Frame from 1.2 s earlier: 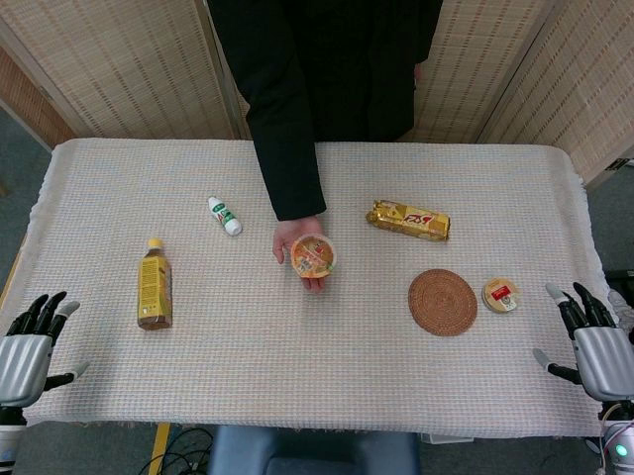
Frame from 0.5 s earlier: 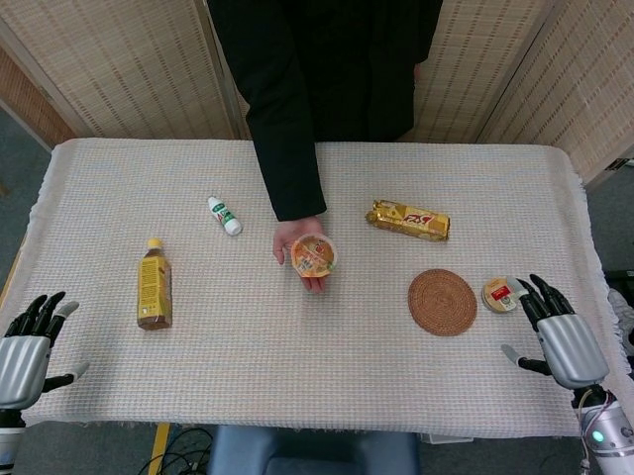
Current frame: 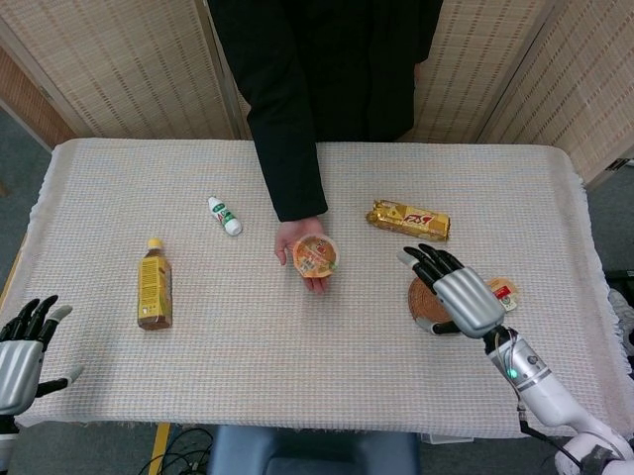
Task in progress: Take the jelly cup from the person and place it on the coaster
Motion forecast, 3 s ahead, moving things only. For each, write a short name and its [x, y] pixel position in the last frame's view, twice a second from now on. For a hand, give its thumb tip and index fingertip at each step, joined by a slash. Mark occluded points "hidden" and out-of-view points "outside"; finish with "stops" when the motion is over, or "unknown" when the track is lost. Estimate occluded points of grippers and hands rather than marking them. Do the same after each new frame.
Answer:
orange jelly cup: [316, 256] [314, 256] [314, 256] [315, 256] [385, 243] [387, 264] [372, 252]
left robot hand: [82, 368]/[70, 309] [74, 374]/[61, 314] [69, 380]/[55, 321] [67, 383]/[54, 328] [77, 373]/[66, 318] [84, 370]/[74, 315] [83, 371]/[73, 316]
right robot hand: [417, 321]/[399, 254] [338, 295]/[306, 236] [312, 285]/[283, 232] [313, 279]/[293, 238] [384, 269]/[362, 223] [385, 287]/[369, 247] [381, 283]/[364, 238]

